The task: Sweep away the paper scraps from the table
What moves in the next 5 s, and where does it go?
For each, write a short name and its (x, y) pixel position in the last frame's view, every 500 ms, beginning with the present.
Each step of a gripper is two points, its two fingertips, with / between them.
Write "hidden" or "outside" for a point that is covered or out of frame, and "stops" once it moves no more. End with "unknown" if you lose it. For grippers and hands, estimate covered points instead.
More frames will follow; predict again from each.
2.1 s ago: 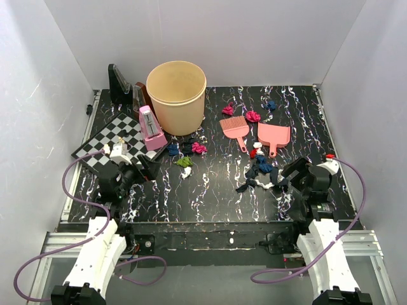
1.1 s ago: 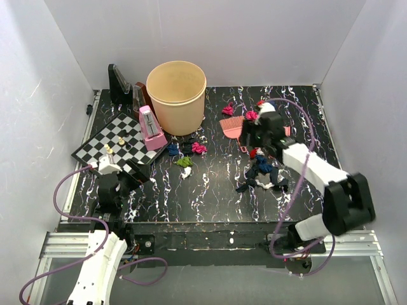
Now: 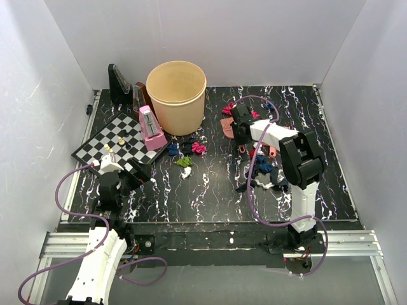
pink hand brush: (235, 131) (228, 132) (222, 153) (243, 182) (245, 184) (245, 184) (245, 184) (246, 181) (249, 177) (248, 176) (245, 176)
robot's left gripper: (134, 174)/(150, 165) (143, 173)/(157, 165) (181, 164)/(192, 156) (189, 170)/(201, 161) (176, 172)/(190, 164) (174, 174)/(187, 167) (172, 175)/(186, 168) (172, 173)/(187, 167) (173, 172)/(188, 165) (196, 168)/(212, 163) (222, 163)/(231, 160)
robot's right gripper: (239, 144)/(242, 143) (235, 140)/(238, 139) (228, 162)/(231, 161) (229, 182)/(241, 178) (243, 173)/(261, 172) (257, 175)/(267, 180) (255, 172)/(262, 178) (258, 170)/(260, 174) (265, 162)/(265, 163) (255, 158)/(255, 158) (249, 159)/(249, 159)

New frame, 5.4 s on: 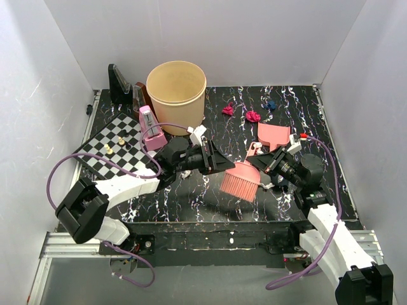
pink hand brush: (242, 177) (244, 168) (242, 168) (233, 173) (220, 181) (216, 187) (215, 186) (214, 184) (214, 182) (243, 151) (287, 118)
robot's left gripper: (226, 169)/(234, 165) (225, 177)/(230, 172) (237, 166)/(237, 165) (222, 157)/(223, 157) (212, 180)/(212, 180) (211, 180)/(212, 180) (211, 179)/(211, 180) (208, 179)/(209, 179) (203, 172)/(210, 177) (182, 154)/(202, 157) (198, 148)/(221, 151)
robot's right gripper: (249, 156)/(249, 157) (253, 148)/(253, 148) (255, 148)/(255, 148) (252, 161)/(261, 165) (244, 164)/(255, 160) (236, 173)/(238, 167) (234, 178)/(234, 174) (233, 180)/(233, 179) (233, 179)/(233, 178) (255, 153)/(255, 153) (286, 122)/(287, 122)

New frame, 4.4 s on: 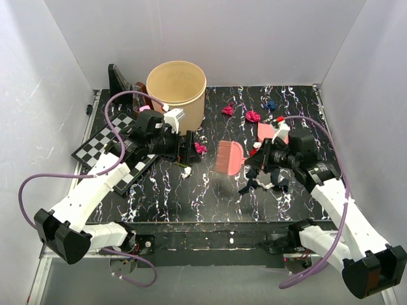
pink hand brush: (232, 159) (280, 123) (311, 101) (321, 110) (324, 109) (320, 111) (312, 110) (281, 108) (272, 113) stops
pink dustpan: (273, 137) (273, 137) (273, 137) (273, 137) (273, 137) (280, 139) (265, 141) (218, 164) (207, 182) stops
robot's left gripper: (182, 156)/(201, 160) (190, 151)/(211, 152) (237, 155)/(259, 161) (259, 151)/(278, 159) (265, 147)/(280, 153) (267, 150)/(272, 152) (251, 145)/(257, 147) (197, 182)/(202, 184) (189, 194)/(201, 199) (182, 197)/(196, 202) (188, 199)/(200, 205)
robot's right gripper: (246, 161)/(247, 161) (284, 128)/(285, 129) (314, 104)/(315, 104) (326, 114)/(327, 114) (327, 114)/(328, 114) (323, 116)/(323, 116) (318, 116)/(319, 116) (292, 114)/(293, 114) (286, 118)/(286, 118) stops

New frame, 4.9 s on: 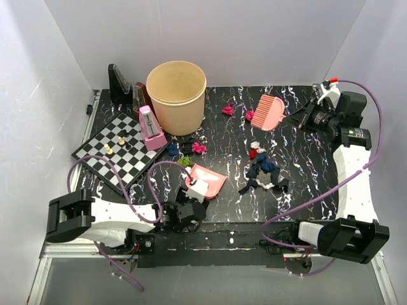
pink hand brush: (271, 114) (271, 113) (270, 113) (274, 107) (280, 99) (258, 92) (243, 101) (256, 109) (267, 104) (270, 115) (265, 124)
pink dustpan: (205, 182) (205, 182) (205, 182) (207, 177) (210, 171) (198, 164) (177, 154) (161, 147) (163, 150) (169, 151) (169, 151)
magenta paper scrap: (228, 109) (228, 109) (228, 109) (228, 109) (228, 109) (228, 109) (230, 114) (239, 129) (246, 141) stops
round magenta paper scrap: (252, 116) (252, 116) (252, 116) (252, 116) (252, 116) (252, 116) (253, 117) (259, 124) (265, 131) (265, 131) (265, 141)
small blue paper scrap: hidden hidden hidden hidden hidden (270, 105) hidden hidden hidden hidden (272, 141)
robot's left gripper: (188, 198)/(201, 205) (188, 197)/(197, 202) (190, 199)/(196, 203) (193, 198)/(198, 201) (197, 192)/(202, 195) (180, 183)/(187, 185) (164, 173)/(171, 175) (145, 169)/(152, 170) (147, 172)/(153, 174) (153, 173)/(160, 175) (155, 173)/(162, 176)
robot's right gripper: (285, 119)/(285, 119) (284, 118)/(285, 119) (284, 118)/(284, 118) (283, 119)/(284, 119) (294, 110)/(294, 110) (263, 89)/(264, 89) (249, 100)/(249, 100) (271, 123)/(271, 123) (274, 103)/(274, 103) (279, 111)/(279, 112) (276, 140)/(277, 141)

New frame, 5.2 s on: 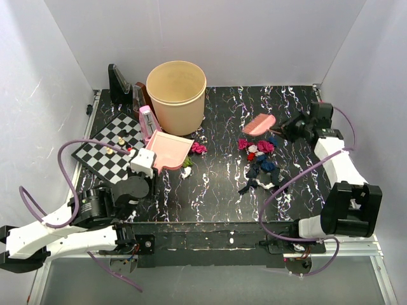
pink hand brush: (262, 125) (200, 145) (186, 151) (216, 141) (220, 142) (222, 142) (245, 149) (288, 170) (289, 189) (254, 157) (256, 187)
pink dustpan: (169, 151) (157, 148) (158, 148) (161, 150) (168, 153) (175, 157) (179, 159) (174, 154) stops
bright pink paper scrap: (198, 148) hidden (200, 149) (228, 150) (234, 151) stops
blue paper scrap: hidden (173, 149) hidden hidden hidden (212, 146) stops
black paper scrap: hidden (188, 146) hidden hidden hidden hidden hidden (225, 144) stops
green paper scrap: (184, 162) (184, 162) (186, 163) (213, 163) (222, 162) (225, 162) stops
white paper scrap: (186, 172) (186, 172) (186, 172) (186, 172) hidden hidden hidden (218, 155) stops
large navy paper scrap: (265, 164) (265, 164) (265, 164) (265, 164) (265, 164) (265, 164) (265, 164) (265, 164) (265, 164) (257, 159) (256, 161)
long black paper scrap: (249, 182) (249, 182) (249, 182) (249, 182) (249, 182) (249, 182) (249, 182) (249, 182) (249, 182) (231, 182) (230, 182)
twisted white paper scrap: (265, 185) (265, 185) (265, 185) (265, 185) (265, 185) (265, 185) (265, 185) (265, 185) (264, 185) (238, 171) (237, 168)
dark grey paper scrap: (279, 180) (279, 180) (279, 180) (279, 180) (279, 180) (279, 180) (279, 180) (279, 180) (278, 180) (250, 150) (250, 150)
robot's left gripper: (153, 173)/(159, 175) (145, 172)/(151, 173) (145, 171)/(152, 173) (148, 172)/(155, 174) (149, 173)/(155, 175) (156, 175)/(163, 178) (168, 179)/(174, 182) (159, 174)/(166, 177) stops
robot's right gripper: (271, 129)/(272, 129) (212, 143)/(212, 143) (198, 146)/(198, 147) (233, 136)/(233, 136) (201, 165)/(202, 165) (222, 151)/(222, 151) (259, 137)/(260, 137) (298, 164)/(298, 164) (291, 184)/(292, 185) (260, 152)/(261, 152) (265, 181)/(265, 181)

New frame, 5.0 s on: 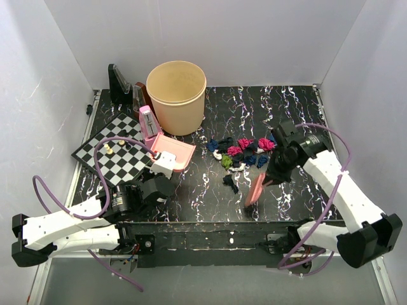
pink hand brush: (256, 189) (242, 192) (255, 171) (273, 149) (286, 132) (276, 141) (271, 146) (246, 157) (243, 157) (259, 150) (288, 130)
pink dustpan: (172, 153) (172, 154) (188, 165) (207, 178) (225, 189) (238, 190) (234, 184) (235, 181) (238, 181) (238, 184) (241, 174)
magenta paper scrap: (244, 142) (244, 142) (244, 142) (244, 142) (244, 142) (242, 143) (237, 145) (231, 146) stops
round magenta paper scrap: (266, 144) (266, 144) (266, 144) (266, 144) (266, 144) (260, 144) (249, 144) hidden (242, 144) stops
bright pink paper scrap: (234, 151) (234, 151) (234, 149) (234, 147) (233, 145) (233, 145) (231, 145) hidden hidden (225, 167) (231, 155)
small blue paper scrap: (272, 139) (272, 139) (272, 139) (272, 139) (272, 138) (269, 140) (263, 146) hidden hidden (237, 169) (242, 157)
green paper scrap: (226, 162) (226, 162) (226, 158) (225, 154) (224, 150) (223, 149) (222, 147) stops
white paper scrap: (218, 155) (218, 155) (216, 153) (214, 152) (213, 150) stops
large navy paper scrap: (256, 161) (256, 161) (256, 161) (256, 161) (256, 161) (253, 162) (250, 166) (241, 174) (242, 175) (244, 177) (248, 166)
long black paper scrap: (230, 182) (228, 181) (221, 171) (217, 164) (214, 159) (214, 159) (212, 159) (210, 161) stops
twisted white paper scrap: (237, 168) (237, 168) (236, 165) (235, 162) (233, 159) (231, 160) (226, 160) (221, 156) (224, 158) (226, 161) hidden
dark grey paper scrap: (250, 150) (250, 150) (250, 150) (249, 150) (249, 150) (246, 152) (242, 156) hidden hidden (218, 163) (216, 158)
robot's left gripper: (158, 174)/(164, 176) (158, 174)/(165, 177) (161, 175)/(168, 177) (184, 187)/(189, 191) (206, 199)/(211, 204) (220, 201)/(225, 205) (216, 196)/(221, 199) (216, 192)/(221, 195) (217, 192)/(222, 195) (217, 195)/(223, 198) (217, 188)/(223, 192)
robot's right gripper: (265, 183)/(266, 184) (252, 189)/(252, 189) (238, 155)/(238, 156) (268, 138)/(269, 138) (285, 127)/(286, 127) (259, 138)/(260, 138) (268, 136)/(269, 135) (244, 156)/(245, 155) (248, 153)/(248, 152) (262, 143)/(263, 142) (294, 129)/(295, 129)

